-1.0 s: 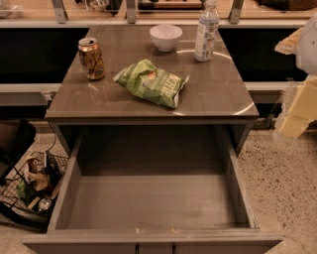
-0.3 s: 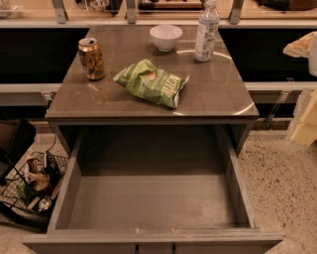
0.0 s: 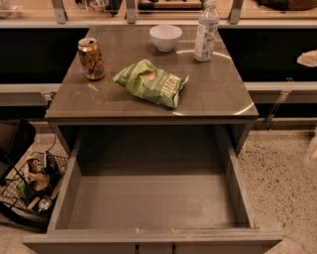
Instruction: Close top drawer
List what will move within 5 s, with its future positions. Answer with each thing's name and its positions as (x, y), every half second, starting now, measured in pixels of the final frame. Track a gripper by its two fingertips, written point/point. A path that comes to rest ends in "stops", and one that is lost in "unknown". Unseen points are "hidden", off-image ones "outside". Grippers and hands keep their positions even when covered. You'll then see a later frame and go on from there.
gray top drawer with black handle: (154, 190) (154, 190) (154, 190) (154, 190) (154, 190) (154, 190) (154, 190) (154, 190) (154, 190) (154, 187) (154, 179)
white robot gripper with yellow fingers: (298, 61)/(309, 164) (311, 93)/(315, 194) (310, 149)/(315, 243) outside outside outside outside outside outside (194, 241)/(197, 252) (180, 230)/(183, 251)

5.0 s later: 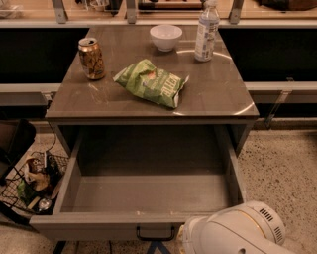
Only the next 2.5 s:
gray top drawer with black handle: (154, 179) (154, 170) (154, 167) (154, 146) (154, 137) (154, 134)
white robot gripper with yellow fingers: (180, 230)/(183, 251) (179, 226)/(184, 248) (175, 209)/(180, 232) (169, 190)/(174, 210) (164, 177)/(169, 196) (160, 167)/(164, 184)

